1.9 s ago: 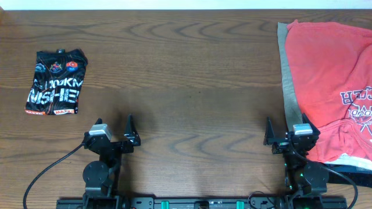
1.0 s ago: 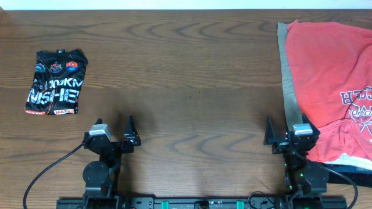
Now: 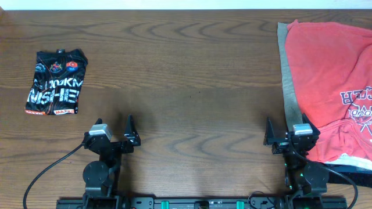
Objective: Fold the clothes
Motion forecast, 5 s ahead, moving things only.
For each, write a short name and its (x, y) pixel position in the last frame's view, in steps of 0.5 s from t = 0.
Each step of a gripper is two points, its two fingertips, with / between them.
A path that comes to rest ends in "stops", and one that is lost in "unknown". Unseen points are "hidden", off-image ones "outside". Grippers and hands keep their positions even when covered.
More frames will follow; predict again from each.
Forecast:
red soccer T-shirt: (334, 87) (334, 87) (334, 87) (334, 87) (334, 87) (334, 87) (334, 87) (334, 87) (334, 87) (324, 92) (315, 98)
robot's left gripper: (101, 121)/(130, 118) (101, 121)/(130, 118) (101, 121)/(130, 118) (105, 122)/(134, 120) (107, 120)/(136, 116) stops
robot's right gripper: (268, 118)/(300, 114) (268, 118)/(300, 114) (268, 118)/(300, 114) (267, 118)/(299, 115) (268, 115)/(300, 111) (263, 105)/(292, 102) (301, 129)/(322, 137) (302, 140)/(314, 145) (298, 139)/(298, 139) (235, 104)/(235, 104) (178, 120)/(192, 108)

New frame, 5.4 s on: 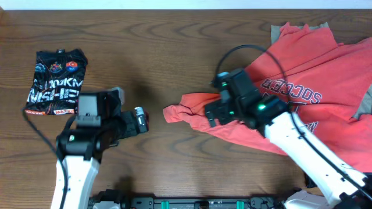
red soccer T-shirt: (307, 102) (303, 102) (298, 102) (294, 102) (294, 102) (294, 102) (258, 95) (206, 84) (190, 82) (187, 81) (187, 81)
robot's left gripper: (123, 123)/(150, 117) (155, 130)/(178, 123) (197, 128)/(202, 127) (134, 74)/(135, 74) (136, 91)/(149, 84) (185, 114)/(200, 111) (175, 101)/(176, 101) (93, 67)/(108, 57) (140, 120)/(164, 108) (176, 147)/(200, 136) (190, 152)/(212, 137)
robot's right gripper: (207, 113)/(232, 102) (242, 112)/(270, 110) (250, 113)/(279, 114) (253, 113)/(282, 114) (253, 113)/(282, 114) (253, 114)/(282, 115) (253, 115)/(283, 116) (253, 114)/(282, 115) (253, 110)/(282, 111) (256, 109)/(285, 111) (256, 110)/(286, 112)

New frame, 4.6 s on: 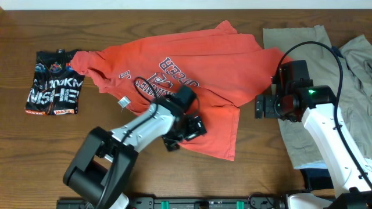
red soccer T-shirt: (187, 81) (187, 81) (185, 81) (176, 80) (172, 86) (173, 88) (173, 88) (173, 88) (173, 88) (175, 90) (182, 95)
robot's left gripper: (183, 148)/(207, 136) (192, 150)/(211, 137) (195, 144)/(196, 143) (134, 136)/(135, 136) (96, 139)/(97, 138) (90, 141)/(91, 141) (93, 142)/(93, 141) (93, 141)/(93, 141) (93, 142)/(93, 141) (99, 141)/(99, 141) (109, 145)/(110, 145)
robot's right gripper: (256, 109)/(286, 111) (256, 110)/(286, 112) (256, 111)/(286, 113) (260, 109)/(288, 111) (273, 110)/(273, 110) (295, 107)/(295, 107) (289, 104)/(293, 108) (258, 115)/(272, 123) (253, 108)/(259, 111) (259, 118)/(259, 118) (296, 114)/(296, 114)

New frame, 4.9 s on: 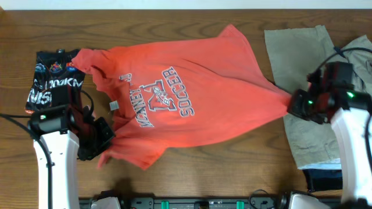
red soccer T-shirt: (181, 95) (184, 99) (185, 97) (190, 87) (209, 96) (199, 74) (195, 33) (196, 53) (196, 70) (195, 72) (198, 73)
robot's left gripper: (110, 143)/(111, 143) (97, 154)/(98, 153) (88, 113)/(89, 113) (54, 72)/(55, 71) (54, 55)/(55, 55) (94, 19)/(95, 18) outside (99, 53)/(99, 53) (110, 119)/(110, 119) (105, 102)/(106, 102) (67, 56)/(68, 56)
robot's right gripper: (291, 108)/(291, 108) (307, 125)/(307, 125) (299, 101)/(299, 101) (336, 62)/(336, 62) (352, 47)/(352, 47) (300, 20)/(300, 20) outside (309, 35)/(309, 35) (280, 108)/(280, 108) (279, 97)/(279, 97) (322, 43)/(322, 43)

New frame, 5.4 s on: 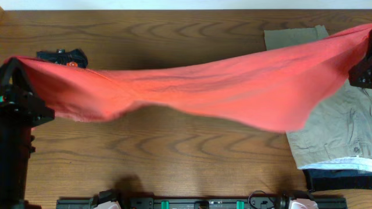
red soccer T-shirt: (203, 91) (198, 102) (194, 26) (146, 20) (165, 51) (184, 81) (179, 80) (176, 78) stops
robot's left gripper: (17, 59)/(19, 58) (74, 30)/(74, 30) outside (93, 36)/(93, 35) (101, 111)/(102, 111) (87, 142)/(87, 141) (79, 142)/(79, 142) (78, 99)/(78, 98) (88, 97)/(100, 85) (96, 103)/(114, 87) (118, 113)/(139, 104)
robot's right gripper: outside (315, 16)/(315, 16) outside (321, 23)/(321, 23) (282, 91)/(282, 91) (274, 132)/(274, 132) (287, 126)/(287, 126) (280, 90)/(280, 90) (265, 74)/(279, 78) (265, 95)/(277, 99) (262, 98)/(274, 101)

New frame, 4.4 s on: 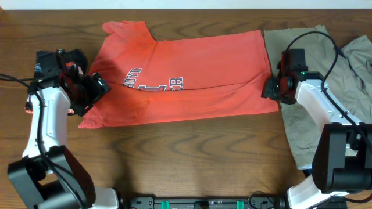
robot's left gripper: (92, 101)/(110, 85) (114, 110)/(135, 100) (130, 119)/(137, 117) (131, 106)/(132, 106) (124, 108)/(138, 104) (121, 111)/(136, 106) (121, 107)/(135, 103) (124, 105)/(137, 102) (127, 109)/(143, 106) (135, 108)/(148, 108) (138, 99)/(139, 99)
robot's right gripper: (264, 91)/(277, 95) (263, 96)/(275, 99) (262, 105)/(272, 107) (263, 106)/(273, 109) (262, 103)/(275, 107) (262, 76)/(274, 79) (258, 73)/(265, 76) (262, 72)/(262, 72) (259, 71)/(265, 74) (261, 92)/(267, 94) (263, 99)/(269, 101)

